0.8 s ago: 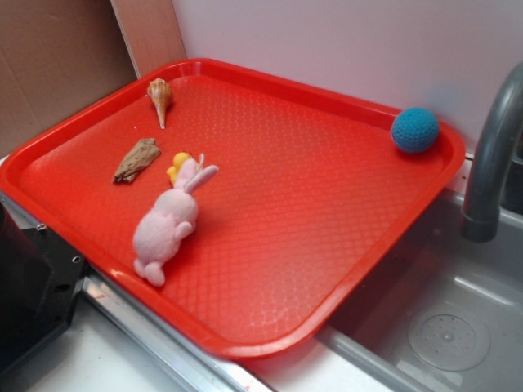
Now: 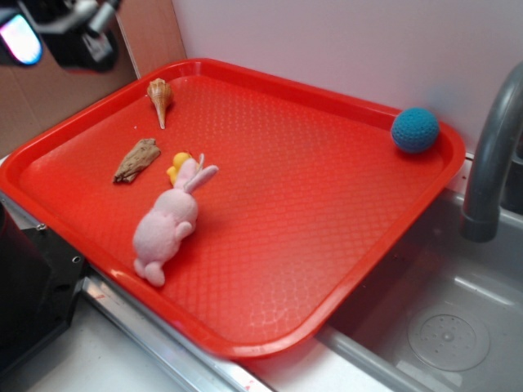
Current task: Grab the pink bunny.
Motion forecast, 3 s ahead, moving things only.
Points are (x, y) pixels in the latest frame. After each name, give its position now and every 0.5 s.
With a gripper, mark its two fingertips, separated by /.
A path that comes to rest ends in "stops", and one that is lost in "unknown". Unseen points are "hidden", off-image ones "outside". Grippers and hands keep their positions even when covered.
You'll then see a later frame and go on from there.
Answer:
pink plush bunny: (167, 224) (162, 221) (157, 219) (150, 207) (139, 130) hidden hidden
robot's right gripper: (54, 78)/(110, 82) (150, 186)/(201, 204) (155, 248)/(201, 278) (139, 249)/(173, 272) (146, 168)/(170, 184) outside/(114, 8) outside

